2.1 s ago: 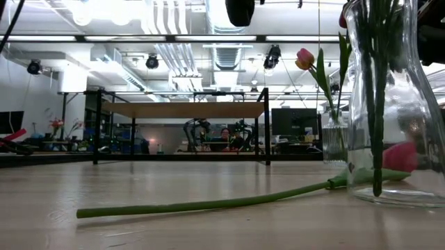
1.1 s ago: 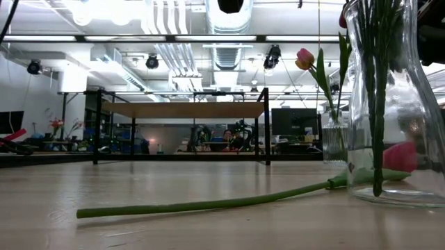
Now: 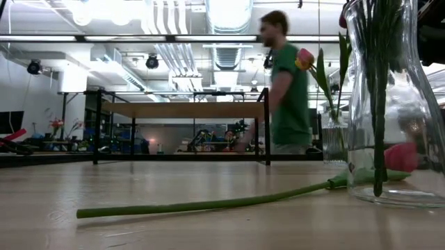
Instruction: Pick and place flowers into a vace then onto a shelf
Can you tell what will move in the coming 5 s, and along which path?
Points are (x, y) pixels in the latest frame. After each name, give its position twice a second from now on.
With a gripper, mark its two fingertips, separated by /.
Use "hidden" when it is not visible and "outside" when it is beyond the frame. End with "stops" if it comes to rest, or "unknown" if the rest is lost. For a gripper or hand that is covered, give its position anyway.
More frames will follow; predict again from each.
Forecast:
robot's left gripper: outside outside outside (163, 14)/outside (176, 58)/(193, 1) (198, 99)/(227, 49) (243, 120)/(287, 86) (261, 144)/(314, 116) (272, 158)/(326, 130) (259, 176)/(311, 156) (256, 203)/(309, 200)

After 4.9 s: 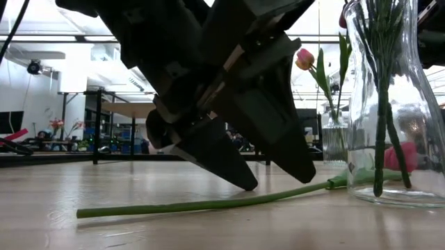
pink tulip with long green stem: (270, 192) (270, 192) (270, 192) (270, 192) (270, 192) (270, 192) (246, 188) (216, 185) (187, 182) (161, 179) (148, 176)
robot's left gripper: (257, 198)/(309, 192) (240, 209)/(268, 213) (213, 208)/(214, 208) (184, 197)/(184, 197) (274, 158)/(312, 137) (252, 223)/(293, 222) outside (112, 224)/(112, 224) (121, 182)/(130, 187) (197, 165)/(224, 161) (191, 201)/(215, 204)

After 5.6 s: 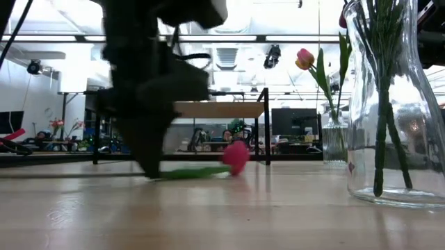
pink tulip with long green stem: (132, 172) (152, 55) (196, 14) (243, 11) (290, 8) hidden hidden hidden hidden (361, 24) (355, 42)
clear glass vase with yellow flowers: (393, 103) (393, 103) (393, 103) (393, 103) (393, 103) (393, 103) (393, 103) (393, 103) (393, 103) (390, 103) (384, 104)
robot's left gripper: (159, 176)/(159, 176) (186, 52)/(187, 52) outside outside outside outside outside outside outside outside outside
robot's right gripper: (348, 40)/(348, 40) (354, 20)/(354, 20) (354, 20)/(354, 20) (353, 21)/(353, 21) (353, 21)/(353, 21) (353, 21)/(353, 21) (353, 22)/(353, 22) (352, 26)/(352, 26) stops

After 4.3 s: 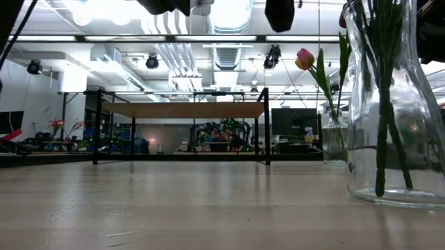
pink tulip with long green stem: (363, 17) (357, 35) (351, 52) (350, 56) stops
clear glass vase with yellow flowers: (393, 103) (386, 103) (380, 104) stops
robot's left gripper: outside outside outside outside outside outside outside (122, 34)/(122, 34) (118, 37)/(118, 37) (122, 48)/(122, 48) (144, 39)/(137, 23)
robot's right gripper: (352, 28)/(352, 28) (351, 28)/(351, 28) (351, 29)/(351, 29) (351, 29)/(351, 29) (355, 26)/(355, 26) (363, 22)/(363, 22) (351, 42)/(351, 42) (349, 57)/(349, 57) stops

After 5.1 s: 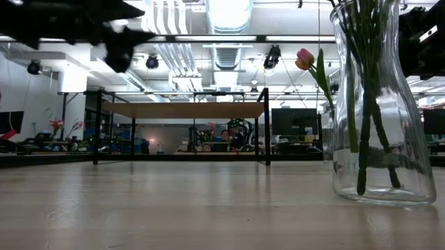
pink tulip with long green stem: (350, 56) (350, 56) (350, 56) (350, 56) (350, 56) (350, 56) (350, 57) (346, 60) (338, 49) (248, 21) (182, 25)
clear glass vase with yellow flowers: (378, 104) (378, 104) (378, 104) (378, 104) (378, 104) (378, 104) (378, 104) (370, 103) (363, 85) (259, 45) (185, 55)
robot's left gripper: (156, 37)/(149, 20) (191, 60)/(180, 37) (292, 65)/(291, 3) (320, 104)/(337, 37) (323, 97)/(343, 38) (347, 82)/(376, 32) (374, 76)/(419, 24) (376, 75)/(400, 49) (369, 60)/(385, 39) outside (183, 39)/(189, 36)

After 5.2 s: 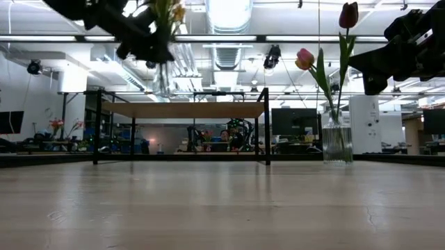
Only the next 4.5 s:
pink tulip with long green stem: (161, 35) (154, 39) (151, 40) stops
clear glass vase with yellow flowers: (163, 72) (153, 79) (151, 81) stops
robot's left gripper: (165, 53)/(172, 51) (154, 67)/(162, 66) (153, 70)/(160, 69) (149, 72)/(164, 71) (135, 66)/(151, 64) (128, 38)/(137, 24) (122, 30)/(121, 24) (109, 42)/(109, 42) (110, 48)/(110, 48) (110, 51)/(110, 50)
robot's right gripper: (348, 62)/(348, 62) (348, 62)/(348, 62) (348, 62)/(348, 62) (348, 62)/(348, 62) (348, 61)/(348, 61) (348, 62)/(348, 62) (344, 65)/(344, 65) (340, 69)/(339, 72) (347, 53)/(339, 73) (356, 21)/(342, 43)

